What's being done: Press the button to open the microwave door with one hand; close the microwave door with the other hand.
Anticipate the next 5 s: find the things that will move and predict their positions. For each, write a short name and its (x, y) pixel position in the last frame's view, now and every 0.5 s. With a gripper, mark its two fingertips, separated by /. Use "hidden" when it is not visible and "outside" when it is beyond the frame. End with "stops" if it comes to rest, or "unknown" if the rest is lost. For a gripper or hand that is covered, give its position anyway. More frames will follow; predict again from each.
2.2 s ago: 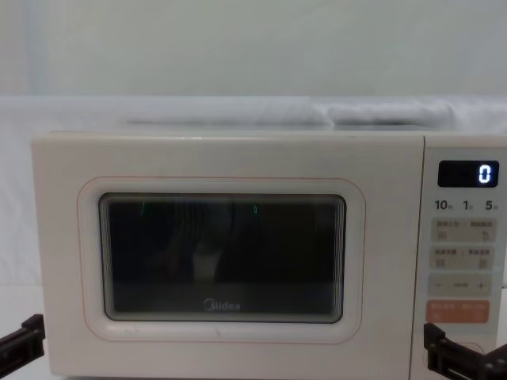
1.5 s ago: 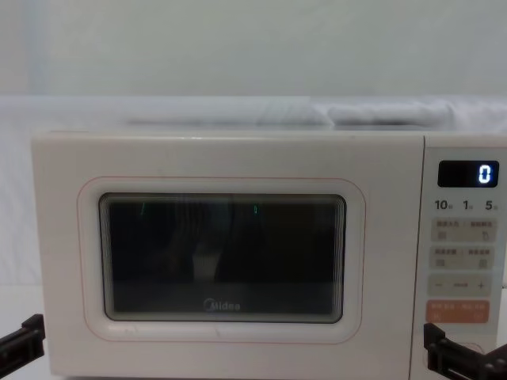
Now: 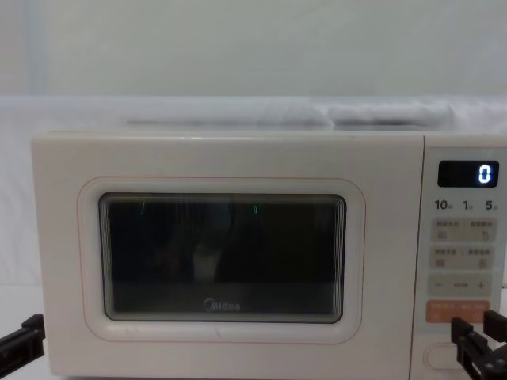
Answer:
right gripper: (458, 328)/(490, 321) (469, 327)/(485, 324) (472, 324)/(482, 322) (481, 319)/(491, 317) (493, 324)/(502, 322) (484, 337)/(493, 335) (473, 349)/(482, 347) (459, 355)/(467, 354) stops

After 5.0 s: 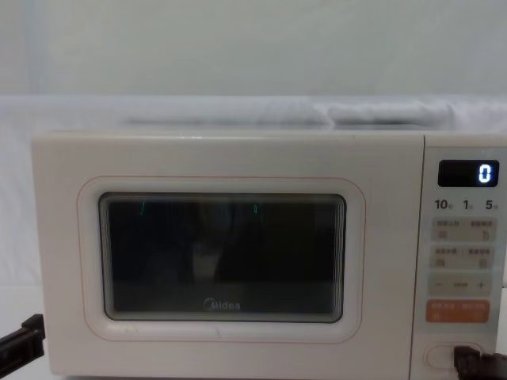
white microwave door: (228, 256) (227, 256) (227, 256) (225, 264) (124, 271) (79, 272) (61, 272) stops
right gripper: (458, 356)/(467, 355) (454, 355)/(462, 354) (449, 353)/(458, 352) (438, 353)/(448, 352) (438, 355)/(448, 354) (453, 351)/(463, 350) (476, 323)/(485, 322) outside outside outside outside

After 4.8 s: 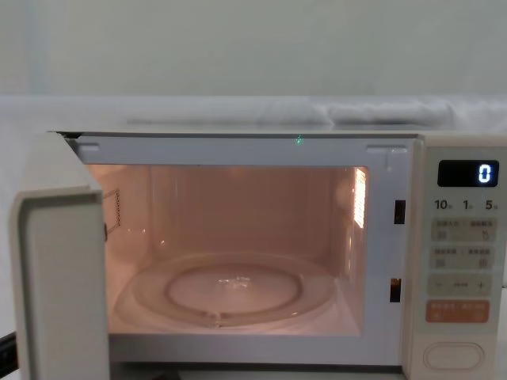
left gripper: (37, 325)/(0, 318) (37, 325)/(0, 318) (37, 325)/(0, 318) (37, 325)/(0, 318) (37, 325)/(0, 318) (37, 325)/(0, 318) (28, 325)/(0, 318) (7, 325)/(0, 321) outside outside outside

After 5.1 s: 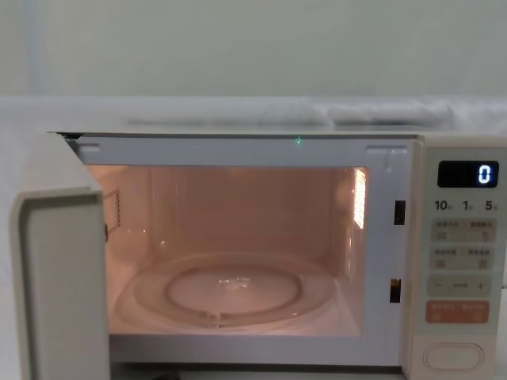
white microwave door: (61, 272) (61, 272) (170, 269) (201, 268) (223, 265) (234, 262) (236, 260) (233, 258) (230, 257) stops
left gripper: outside outside (84, 253)/(74, 249) (177, 222)/(168, 219) (294, 215)/(284, 212) (335, 195)/(326, 193) (380, 181)/(371, 180) (376, 176)/(366, 175) (372, 171)/(362, 170) (370, 168)/(361, 167) (380, 167)/(370, 166)

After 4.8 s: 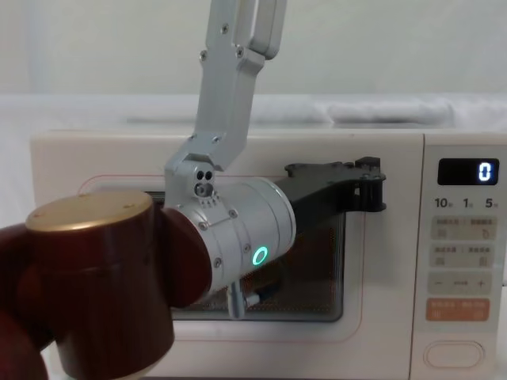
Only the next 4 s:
left gripper: (375, 170)/(366, 169) (387, 161)/(377, 161) (357, 199)/(347, 198) (244, 247)/(235, 244) (93, 260)/(84, 257) (0, 301)/(0, 298) outside outside (0, 314)/(0, 312)

